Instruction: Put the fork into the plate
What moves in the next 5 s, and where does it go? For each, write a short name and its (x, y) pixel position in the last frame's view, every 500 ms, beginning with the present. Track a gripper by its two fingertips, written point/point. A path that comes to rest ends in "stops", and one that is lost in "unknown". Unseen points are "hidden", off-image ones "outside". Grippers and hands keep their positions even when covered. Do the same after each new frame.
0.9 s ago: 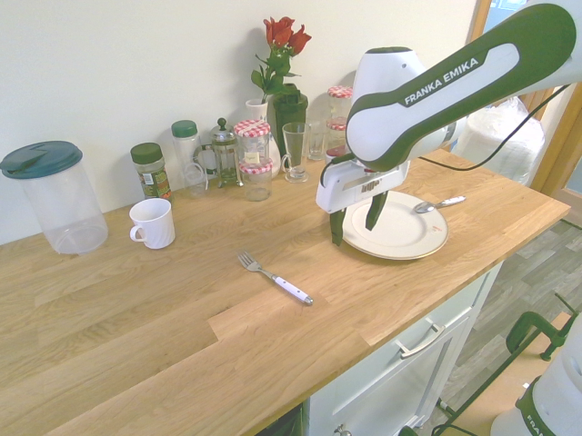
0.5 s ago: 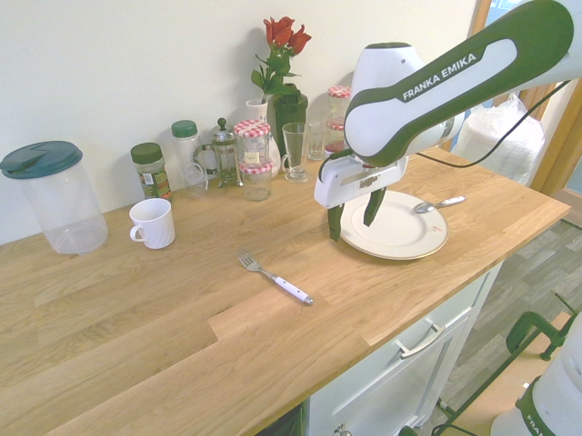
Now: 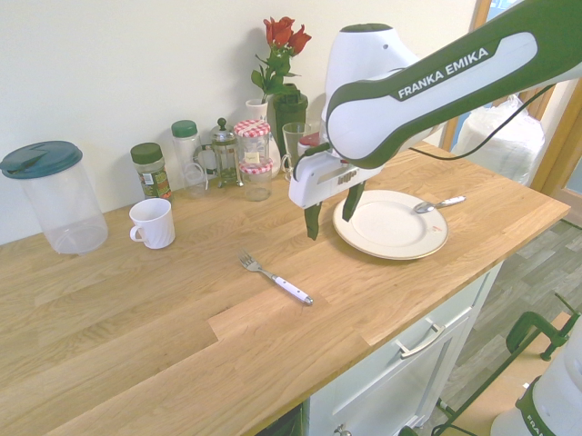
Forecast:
fork with white handle: (276, 278) (276, 278) (276, 278) (276, 278) (276, 278) (275, 279) (275, 279) (286, 267) (306, 245) (340, 218) (370, 218)
robot gripper: (313, 240)/(346, 221) (286, 262)/(322, 239) (270, 289)/(306, 264) (270, 301)/(305, 276) (276, 304)/(306, 282) (280, 302)/(302, 286) (285, 301)/(298, 291) (298, 287)/(308, 280) (317, 265)/(327, 258) (349, 237)/(359, 232) (378, 236)/(388, 233)

